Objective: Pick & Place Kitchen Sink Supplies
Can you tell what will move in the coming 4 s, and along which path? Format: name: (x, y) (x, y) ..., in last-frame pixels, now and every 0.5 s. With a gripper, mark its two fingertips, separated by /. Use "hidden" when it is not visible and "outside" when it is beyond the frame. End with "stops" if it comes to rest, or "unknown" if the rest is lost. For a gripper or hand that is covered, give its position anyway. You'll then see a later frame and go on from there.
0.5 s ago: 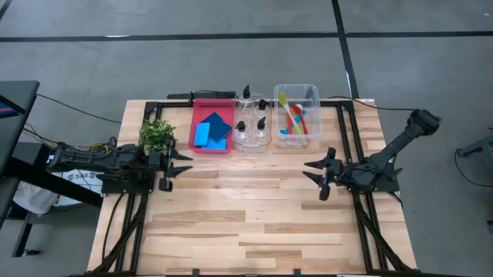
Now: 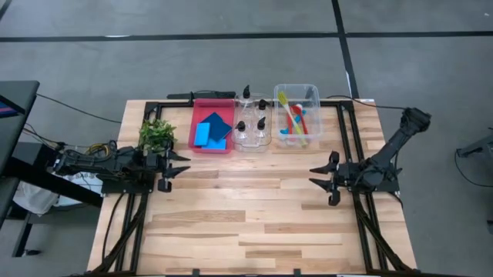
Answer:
robot's left gripper: (191, 160)/(190, 166) (193, 162)/(193, 168) (192, 161)/(192, 167) (192, 160)/(191, 167) (192, 160)/(191, 167) (180, 153)/(180, 160) (179, 152)/(179, 159) (182, 154)/(182, 161) (190, 158)/(189, 164)
robot's right gripper: (308, 181)/(308, 173) (309, 188)/(309, 180) (315, 201)/(311, 192) (309, 189)/(306, 181) (308, 185)/(306, 177) stops

